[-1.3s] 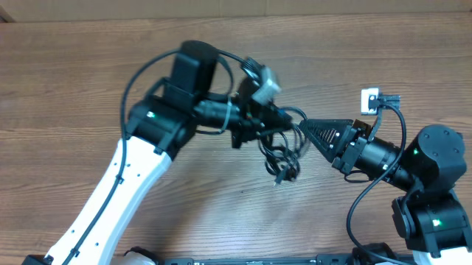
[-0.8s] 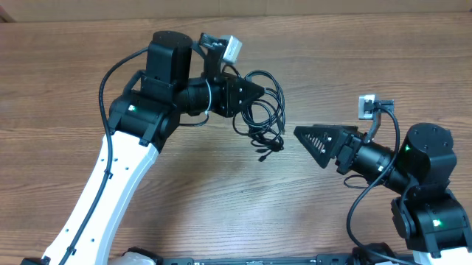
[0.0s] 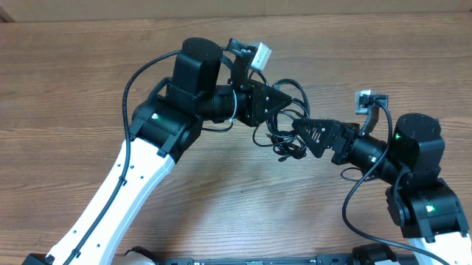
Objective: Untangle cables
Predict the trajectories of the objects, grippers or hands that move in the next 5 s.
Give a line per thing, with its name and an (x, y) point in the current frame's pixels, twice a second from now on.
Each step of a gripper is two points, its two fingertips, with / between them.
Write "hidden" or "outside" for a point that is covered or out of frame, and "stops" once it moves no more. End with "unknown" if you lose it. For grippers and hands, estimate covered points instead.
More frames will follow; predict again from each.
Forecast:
black tangled cable bundle: (286, 122) (288, 126) (289, 130) (290, 129) (290, 117) (291, 115) (295, 116) (291, 114) (279, 103) (285, 89) (295, 92)
robot's left gripper: (287, 98)/(288, 98) (267, 88)/(268, 89) (286, 106)/(287, 107) (270, 89)/(287, 110) (252, 101)/(264, 108) (261, 126)/(274, 130) (280, 112)/(288, 114) (287, 116)/(288, 116) (269, 108)/(269, 109) (276, 85)/(277, 85) (286, 90)/(286, 90)
robot's right gripper: (295, 123)/(315, 124) (296, 127)/(312, 126) (294, 128)/(302, 119) (295, 122)/(295, 122) (298, 114)/(298, 114) (299, 109)/(299, 109) (298, 111)/(298, 111) (294, 116)/(304, 109) (298, 114)/(318, 115) (305, 120)/(322, 139) (308, 111)/(310, 123)

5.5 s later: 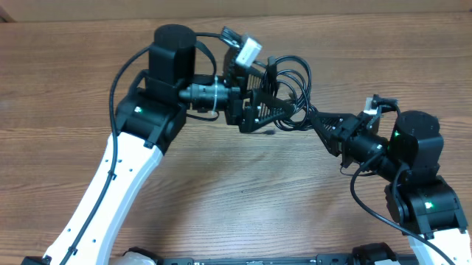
black tangled cable bundle: (288, 94) (292, 107) (292, 114) (281, 114) (278, 118) (286, 116) (294, 121) (294, 121) (292, 123) (288, 127) (307, 144)
robot's left gripper: (278, 85)/(291, 107) (256, 98)/(271, 114) (294, 132)/(297, 176) (297, 145)/(298, 162) (298, 153)/(298, 154) (292, 130)/(295, 170) (283, 121)/(293, 158) (288, 124)/(293, 144) (288, 132)/(288, 132) (275, 123)/(275, 124) (227, 95)/(253, 95)
robot's right gripper: (310, 118)/(310, 118) (328, 127)/(328, 127) (313, 113)/(313, 113) (300, 119)/(300, 119) (296, 122)/(296, 122) (298, 118)/(299, 118) (297, 118)/(297, 118) (292, 123)/(292, 123) (295, 121)/(295, 121) (313, 129)/(313, 129) (319, 127)/(319, 127)

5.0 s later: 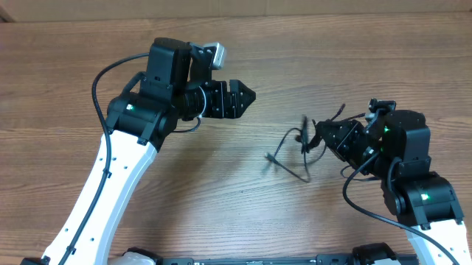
black tangled cable bundle: (307, 144) (296, 134) (290, 131) (289, 132) (284, 139) (276, 140) (283, 140) (288, 141) (280, 133) stops
robot's left gripper: (227, 95)/(253, 95) (271, 121)/(277, 143) (281, 129)/(285, 154) (291, 131)/(293, 160) (291, 143)/(291, 143) (289, 140)/(289, 140) (275, 107)/(278, 116) (270, 111)/(281, 141) (277, 120)/(287, 155) (296, 140)/(296, 141) (283, 131)/(283, 131)
robot's right gripper: (319, 127)/(319, 127) (309, 117)/(309, 117) (297, 113)/(297, 113) (294, 116)/(294, 116) (293, 118)/(293, 118) (304, 126)/(304, 126) (309, 132)/(309, 132) (303, 113)/(303, 113) (292, 108)/(292, 108) (290, 112)/(290, 112) (295, 114)/(295, 114)

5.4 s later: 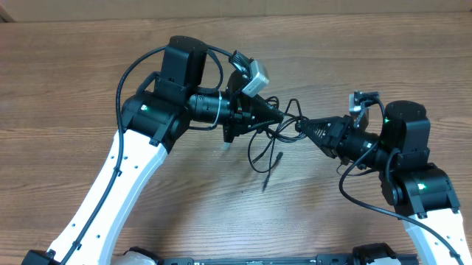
black tangled cable bundle: (276, 131) (301, 147) (291, 135) (281, 135) (279, 139) (282, 143) (284, 147) (275, 148) (263, 148) (268, 124) (269, 131)
robot's left gripper: (281, 117)/(281, 117) (268, 105)/(269, 126) (260, 107)/(269, 131) (248, 112)/(252, 154) (256, 121)/(251, 167) (270, 120)/(261, 167) (275, 126)/(268, 165) (267, 152)/(267, 153) (259, 138)/(259, 138) (269, 118)/(269, 119) (287, 131)/(287, 131)
robot's right gripper: (301, 126)/(301, 126) (308, 124)/(308, 124) (302, 97)/(302, 97) (294, 102)/(294, 102) (295, 102)/(295, 102) (292, 110)/(292, 110) (292, 112)/(292, 112) (284, 102)/(284, 104) (292, 120)/(299, 129) (295, 141)/(311, 137) (292, 151)/(298, 141)

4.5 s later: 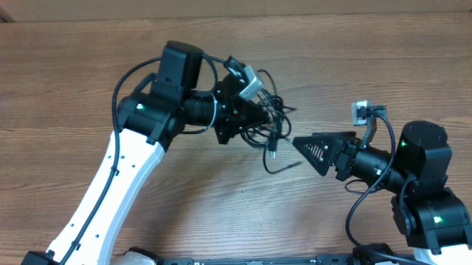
black tangled cable bundle: (268, 124) (269, 131) (271, 138) (272, 145) (255, 171) (240, 195) (242, 194) (242, 194) (240, 195) (241, 189) (257, 158)
robot's left gripper: (269, 118)/(269, 119) (287, 131)/(287, 131) (287, 117)/(288, 126) (278, 130)/(278, 130) (266, 161)/(265, 169) (260, 164)/(260, 172) (236, 169)/(237, 199) (241, 146)/(226, 178) (241, 167)/(224, 189) (230, 185)/(230, 185) (249, 137)/(249, 137)
robot's right gripper: (295, 141)/(311, 137) (292, 151)/(298, 141) (294, 151)/(294, 151) (290, 157)/(302, 145) (288, 166)/(303, 142) (292, 165)/(314, 151) (299, 155)/(329, 154) (299, 159)/(329, 158) (300, 160)/(330, 160) (300, 159)/(330, 159) (292, 165)/(315, 161)

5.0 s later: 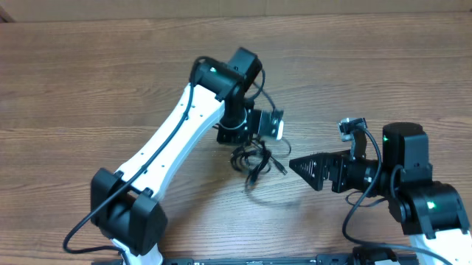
black tangled cable bundle: (255, 159) (280, 149) (304, 138) (311, 139) (292, 135) (284, 135) (296, 144) (304, 150) (311, 155) (294, 147) (284, 146)
robot's left gripper: (248, 140)/(248, 140) (290, 118)/(290, 119) (306, 129)/(306, 129) (311, 133)/(311, 133) (282, 115)/(282, 115) (279, 111)/(279, 112) (307, 129)/(307, 129) (294, 115)/(294, 115) (236, 71)/(236, 72) (247, 80)/(247, 87) (271, 101)/(271, 106)
robot's right gripper: (292, 164)/(315, 160) (292, 164)/(311, 159) (301, 143)/(318, 145) (314, 144)/(315, 144) (332, 158)/(332, 158) (308, 139)/(330, 148) (306, 144)/(318, 151) (318, 160)/(318, 160) (327, 160)/(327, 160) (310, 141)/(310, 141) (294, 130)/(294, 130)

